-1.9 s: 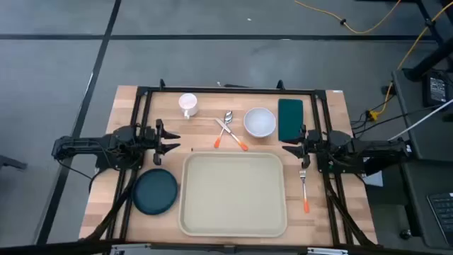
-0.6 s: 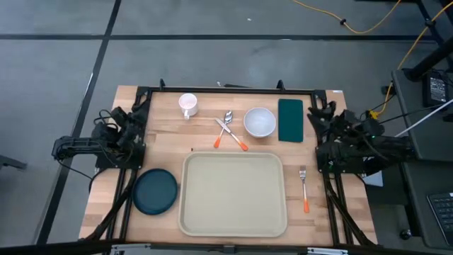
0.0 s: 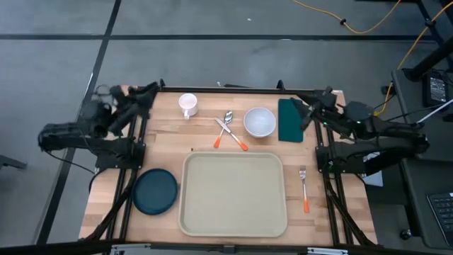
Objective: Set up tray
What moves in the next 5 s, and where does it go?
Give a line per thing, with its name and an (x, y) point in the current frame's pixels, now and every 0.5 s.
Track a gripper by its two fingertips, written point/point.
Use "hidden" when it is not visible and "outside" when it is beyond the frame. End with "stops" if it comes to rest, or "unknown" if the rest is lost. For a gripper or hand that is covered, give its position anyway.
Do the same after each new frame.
white mug: (188, 104) (188, 104) (188, 104) (188, 104) (188, 104) (188, 104) (188, 104) (194, 104) (201, 103) (209, 130) (198, 157)
robot's left gripper: (160, 82)/(162, 84) (188, 81)/(194, 86) (193, 82)/(198, 88) (182, 85)/(186, 90) (191, 96)/(194, 104) (192, 99)/(195, 108) (193, 104)/(196, 113) (193, 106)/(193, 107) (203, 106)/(203, 106) (213, 138)/(213, 138) (200, 161)/(200, 161)
robot's right gripper: (289, 97)/(294, 92) (282, 105)/(285, 101) (284, 105)/(287, 100) (284, 104)/(287, 100) (284, 105)/(287, 100) (283, 105)/(287, 101) (283, 106)/(287, 101) (283, 108)/(285, 103) stops

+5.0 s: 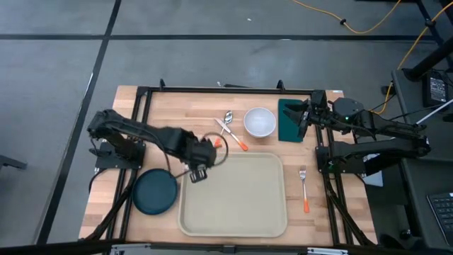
white mug: (198, 157) (203, 167) (202, 165) stops
robot's left gripper: (200, 161)/(200, 161) (209, 173)/(209, 173) (205, 173)/(205, 173) (205, 171)/(206, 174) (199, 162)/(203, 170) (173, 195)/(178, 202) (168, 208)/(175, 216) (164, 208)/(172, 215) (164, 207)/(172, 214) (166, 206)/(167, 206) (167, 200)/(167, 200)
robot's right gripper: (282, 111)/(284, 106) (281, 117)/(283, 112) (281, 120)/(282, 115) (280, 122)/(282, 116) (280, 122)/(282, 116) (280, 122)/(282, 116) (280, 125)/(281, 119) stops

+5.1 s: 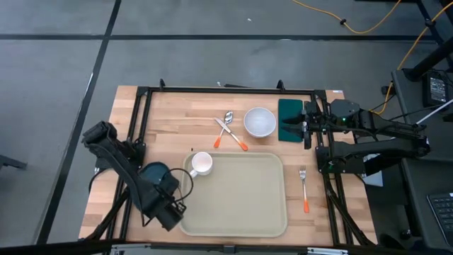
white mug: (202, 164) (202, 164) (209, 162) (215, 161) stops
dark teal plate: (154, 184) (187, 181) (196, 187) (203, 193) (207, 202) stops
robot's left gripper: (168, 199)/(168, 199) (194, 201)/(194, 201) (201, 212)/(201, 212) (205, 214)/(205, 214) (210, 223)/(210, 223) (209, 228)/(209, 228) (208, 228)/(208, 231) (215, 227)/(216, 231) (217, 216)/(218, 222) (233, 165)/(235, 170) (239, 123)/(240, 129)
robot's right gripper: (280, 127)/(281, 121) (280, 127)/(281, 121) (281, 130)/(282, 125) (281, 134)/(282, 128) (282, 135)/(282, 130) (282, 136)/(282, 131) (282, 137)/(282, 131) (282, 138)/(282, 132) (282, 138)/(282, 132) (282, 138)/(282, 132) (281, 133)/(282, 128)

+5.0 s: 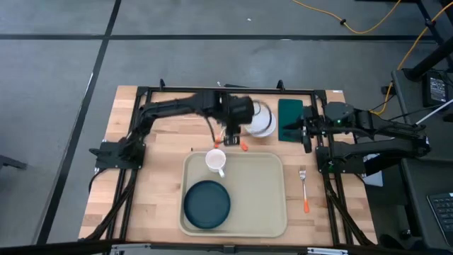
white bowl: (260, 123) (260, 123) (260, 123) (259, 123) (256, 118) (247, 104) (228, 122) (216, 165) (209, 191) (207, 202) (207, 203)
robot's left gripper: (239, 123)/(240, 129) (251, 120)/(249, 130) (254, 126)/(252, 134) (255, 129)/(253, 137) (253, 133)/(253, 133) (246, 121)/(246, 121) (231, 137)/(231, 137) (218, 196)/(218, 196) (211, 219)/(211, 219) (213, 221)/(213, 221) (212, 220)/(213, 223)

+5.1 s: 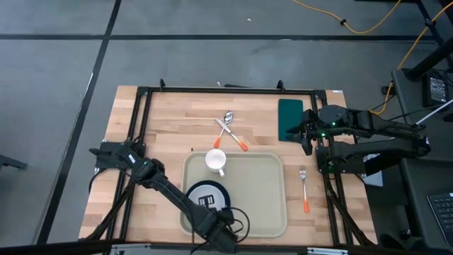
robot's left gripper: (213, 218)/(214, 223) (215, 200)/(219, 211) (196, 120)/(204, 130) (164, 84)/(172, 96) (155, 76)/(163, 87) (152, 71)/(161, 81) (159, 79)/(167, 89) (160, 81)/(168, 92) (159, 81)/(166, 93) (155, 81)/(160, 93) (150, 78)/(156, 90)
robot's right gripper: (285, 137)/(286, 132) (284, 137)/(285, 131) (284, 112)/(288, 108) (285, 95)/(296, 95) (289, 89)/(300, 87) (295, 91)/(306, 87) (294, 91)/(305, 89) (294, 100)/(305, 99) (288, 105)/(298, 104) (286, 121)/(297, 120) (297, 133)/(308, 136)

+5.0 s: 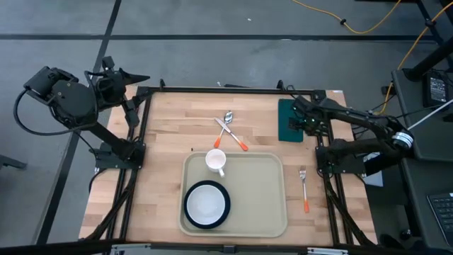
dark green napkin: (290, 120) (290, 120) (290, 120) (288, 120) (286, 119) (280, 117) (275, 117) (273, 117) (268, 130) (263, 145) (257, 164)
robot's right gripper: (296, 133)/(307, 135) (298, 137)/(308, 140) (294, 138)/(304, 141) (292, 137)/(298, 139) (290, 137)/(291, 137) (279, 130)/(279, 130) (275, 121)/(275, 121) (273, 116)/(273, 116) (268, 123)/(268, 123) (265, 145)/(265, 145) (259, 164)/(259, 164)

